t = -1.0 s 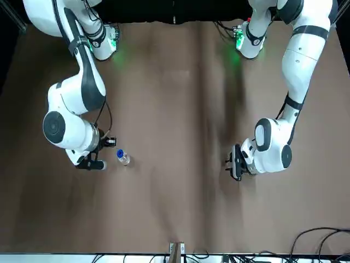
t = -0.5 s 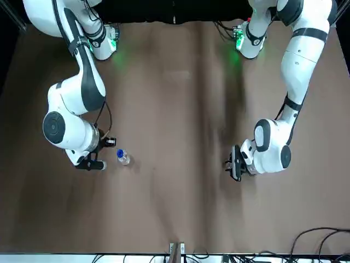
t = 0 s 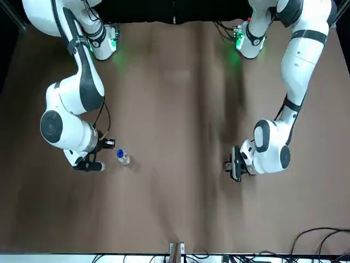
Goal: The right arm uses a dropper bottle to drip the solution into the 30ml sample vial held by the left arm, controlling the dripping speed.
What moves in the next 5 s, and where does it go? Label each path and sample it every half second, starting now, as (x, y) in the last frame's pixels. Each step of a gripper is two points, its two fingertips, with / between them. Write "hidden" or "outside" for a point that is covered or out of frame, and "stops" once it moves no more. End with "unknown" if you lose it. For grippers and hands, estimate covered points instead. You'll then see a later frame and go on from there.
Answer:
right gripper: (224, 162)/(225, 171) (225, 159)/(226, 175) (228, 155)/(229, 178) (233, 152)/(236, 175) (241, 146)/(250, 168) (246, 132)/(252, 147) (251, 118)/(255, 126) (259, 107)/(262, 112) (272, 101)/(274, 106) (282, 96)/(284, 101) (283, 95)/(285, 100)

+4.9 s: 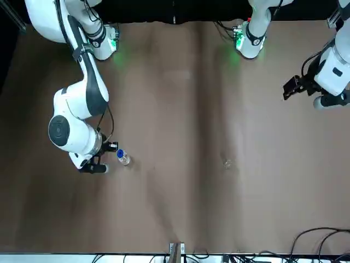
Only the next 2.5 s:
left gripper: (118, 150)/(118, 144) (119, 152)/(120, 147) (113, 150)/(114, 145) (107, 148)/(108, 142) (95, 137)/(96, 131) (66, 101)/(68, 96)

